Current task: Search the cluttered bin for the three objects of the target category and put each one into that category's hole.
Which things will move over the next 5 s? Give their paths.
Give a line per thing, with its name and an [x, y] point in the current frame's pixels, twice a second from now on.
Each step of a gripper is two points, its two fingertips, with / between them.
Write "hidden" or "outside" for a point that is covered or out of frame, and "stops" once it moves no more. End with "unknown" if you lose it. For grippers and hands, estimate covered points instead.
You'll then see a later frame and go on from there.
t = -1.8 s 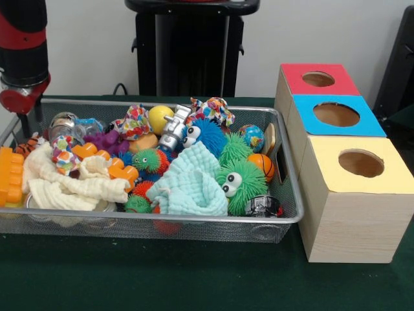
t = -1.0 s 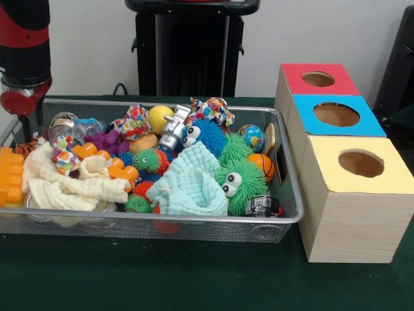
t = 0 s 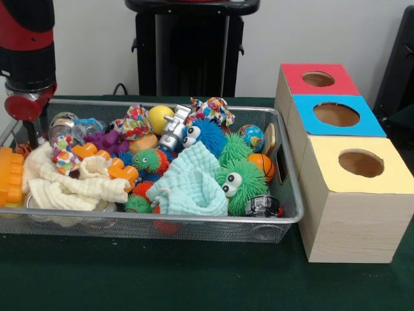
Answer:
orange striped plush tiger: [31, 147] [30, 148] [32, 147] [33, 147] [37, 146] [39, 146] [45, 139] [40, 145] stops
gripper: [43, 136]/[36, 148] [32, 140]/[25, 152] [25, 149]/[18, 161] [23, 147]/[15, 160] [23, 153]/[23, 153] [27, 152]/[27, 152] [34, 138]/[34, 138] [41, 118]/[41, 118] [45, 115]/[45, 115] [50, 110]/[44, 124] [54, 123]/[52, 138]

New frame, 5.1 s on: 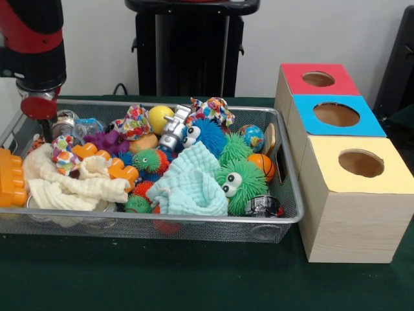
orange striped plush tiger: [38, 147] [38, 148] [38, 150] [37, 151] [37, 151] [39, 149] [39, 147] [40, 142] [40, 128] [56, 106] [103, 79]
gripper: [54, 126]/[51, 141] [47, 137]/[46, 152] [37, 142]/[37, 157] [36, 145]/[36, 160] [36, 144]/[34, 159] [34, 150]/[34, 154] [35, 152]/[35, 152] [36, 142]/[36, 142] [33, 118]/[33, 118] [45, 97]/[45, 97] [93, 66]/[93, 66]

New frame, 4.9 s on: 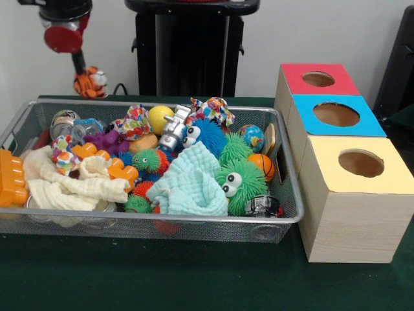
orange striped plush tiger: [90, 83] [154, 62] [254, 64] [307, 49] [318, 37] [313, 53] [305, 70] [298, 67] [307, 68] [312, 78] [314, 84]
gripper: [82, 72]/[82, 72] [156, 50]/[156, 50] [245, 50]/[245, 50] [304, 34]/[304, 34] [315, 20]/[315, 20] [307, 41]/[307, 41] [301, 58]/[301, 58] [292, 52]/[292, 52] [298, 57]/[298, 57] [311, 69]/[311, 69] [317, 73]/[317, 73]

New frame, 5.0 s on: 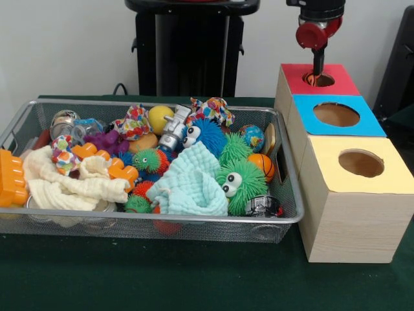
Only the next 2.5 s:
gripper: [317, 73]/[317, 73] [317, 73]/[317, 73] [319, 73]/[315, 78] [320, 72]/[313, 80] [321, 69]/[314, 77] [309, 59]/[301, 67]

